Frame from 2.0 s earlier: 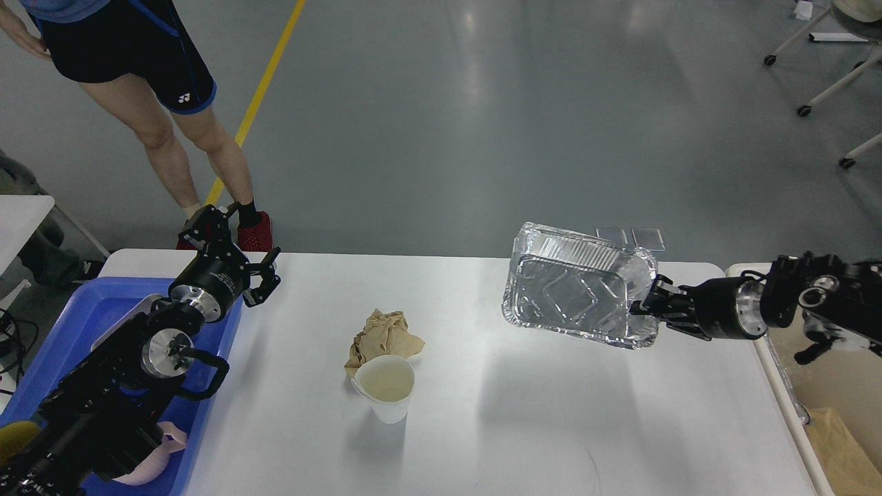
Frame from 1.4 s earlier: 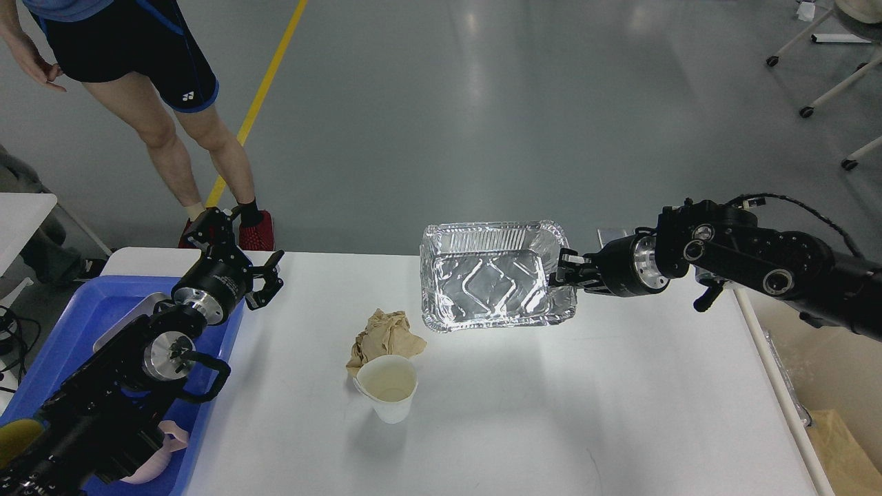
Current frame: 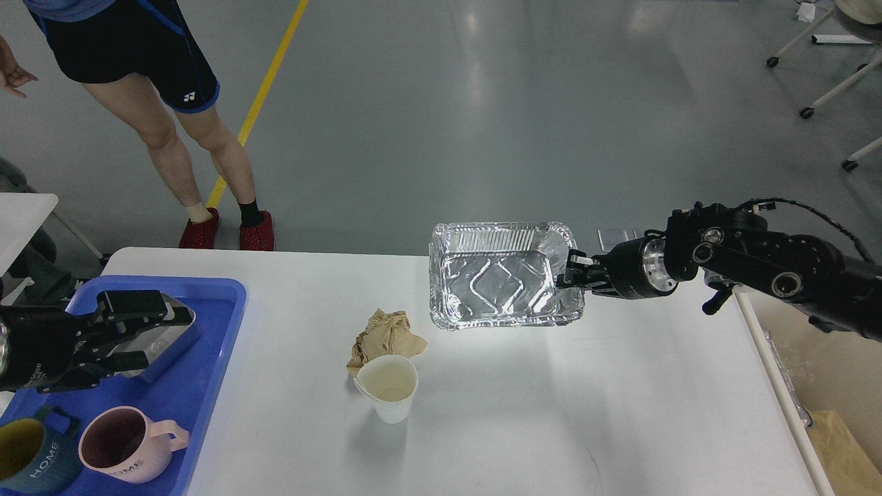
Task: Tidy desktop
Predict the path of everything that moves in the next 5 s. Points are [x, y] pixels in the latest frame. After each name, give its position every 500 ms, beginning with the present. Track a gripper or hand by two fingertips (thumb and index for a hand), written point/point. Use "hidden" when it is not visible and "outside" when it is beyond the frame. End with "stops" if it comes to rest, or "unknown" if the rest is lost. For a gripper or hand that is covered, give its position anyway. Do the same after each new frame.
aluminium foil tray: [504, 276] [512, 276] [516, 278] [518, 280] stops
white paper cup: [387, 387] [387, 387] [387, 387] [388, 387] [383, 383] [364, 374] [345, 364] [284, 286] [238, 189] [432, 220] [516, 244]
human hand: [36, 79]/[26, 96] [36, 75]/[23, 93] [33, 73]/[20, 91] [40, 74]/[26, 91] [44, 74]/[30, 91] [46, 74]/[32, 91] [48, 73]/[35, 91] [50, 73]/[38, 91] [54, 74]/[43, 92] [56, 77]/[45, 95] [60, 80]/[49, 98]
robot's left gripper: [192, 316]/[151, 356] [330, 340]/[290, 367] [359, 362]/[318, 386] [374, 365]/[338, 387] [384, 386]/[369, 396] [371, 398]/[371, 398] [350, 384]/[350, 384] [219, 271]/[219, 271] [219, 186]/[219, 187] [423, 208]/[422, 209] [509, 248]/[486, 262]
robot's right gripper: [555, 280]/[555, 280] [560, 282]/[560, 282] [565, 285]/[565, 285] [567, 287]/[567, 287] [567, 290]/[567, 290] [569, 294]/[569, 294] [569, 294]/[569, 294] [568, 294]/[568, 294] [566, 294]/[566, 294] stops

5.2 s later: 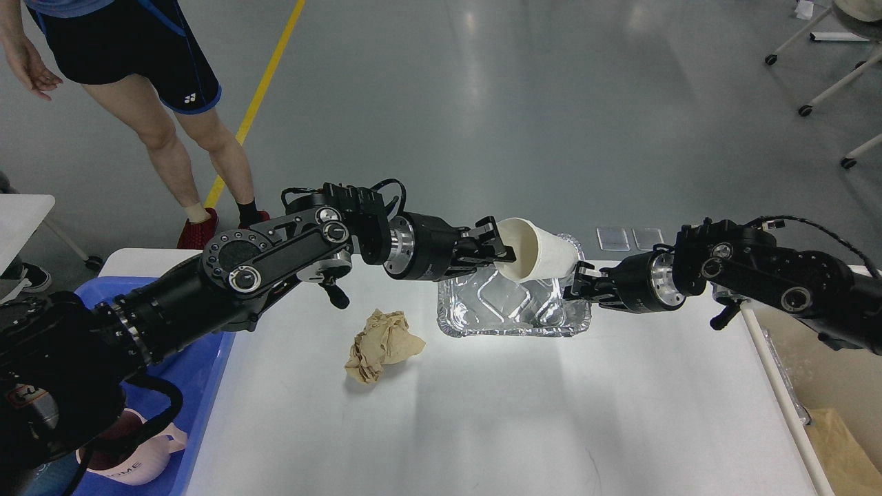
white paper cup: [535, 251] [544, 244] [547, 240] [526, 239] [512, 242] [513, 261] [519, 278] [520, 277] [526, 281] [517, 287] [519, 288]
robot's left gripper: [528, 244]/[496, 264] [546, 243]/[506, 271] [543, 243]/[501, 272] [518, 230]/[476, 259] [501, 233]/[461, 263] [500, 240]/[460, 270] [503, 220]/[464, 252] [382, 147]/[345, 181] [200, 202]/[156, 234] [275, 258]/[233, 287] [366, 323]/[323, 344]

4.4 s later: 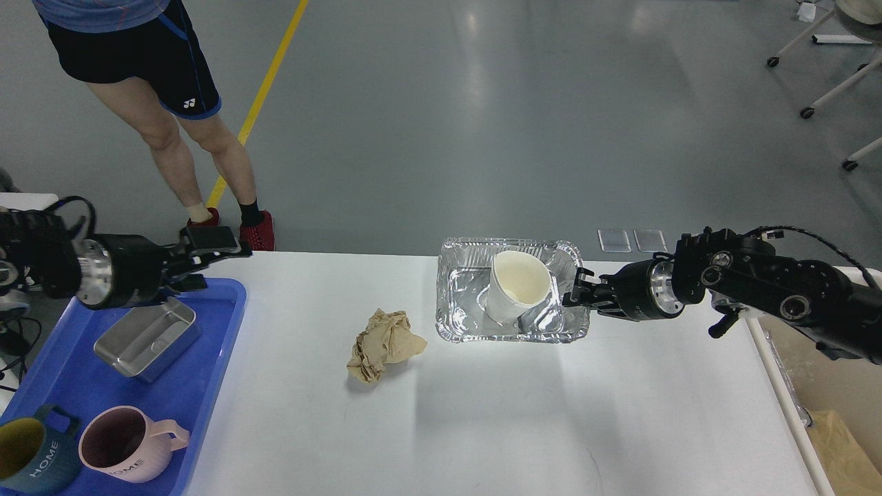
white paper cup: [517, 287] [519, 288] [521, 289] [525, 291] [528, 295] [527, 296] [528, 297] [531, 298] [533, 298] [537, 299] [543, 298]
crumpled brown paper: [384, 344] [384, 345] [384, 346] [393, 345] [404, 339] [385, 311] [342, 263] [276, 179] [351, 179] [454, 240] [474, 266]
robot's left gripper: [237, 242]/[194, 273] [363, 319]/[320, 340] [385, 322]/[342, 342] [408, 325]/[366, 343] [399, 346]/[387, 351] [391, 347]/[390, 348] [357, 303]/[356, 304] [267, 193]/[266, 194] [352, 195]/[350, 196] [453, 254]/[450, 255] [467, 268]/[441, 281]

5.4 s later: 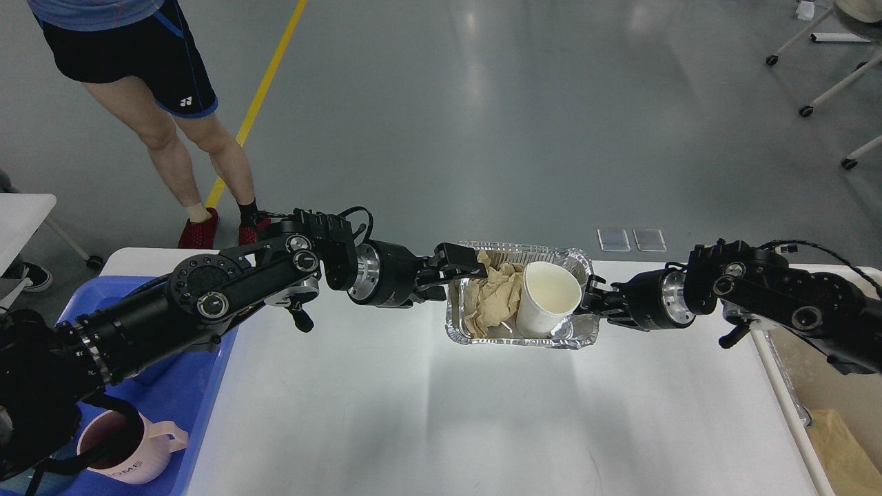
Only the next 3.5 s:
aluminium foil tray: [522, 295] [521, 292] [524, 290] [566, 269] [711, 251] [752, 308] [793, 365] [818, 398]
white paper cup: [549, 298] [547, 295] [550, 293] [590, 274] [733, 259] [755, 314] [777, 369] [795, 408]
crumpled brown paper: [492, 293] [491, 292] [493, 289] [531, 267] [671, 230] hidden hidden [786, 380]
robot's left gripper: [484, 270]/[441, 293] [459, 164]/[431, 210] [293, 109]/[325, 162] [229, 161]/[272, 203] [213, 186]/[256, 227] [211, 193]/[254, 233] stops
robot's right gripper: [571, 306]/[571, 306] [569, 304]/[569, 304] [570, 304]/[570, 304] [592, 285]/[592, 285] [801, 283]/[801, 283] outside outside outside

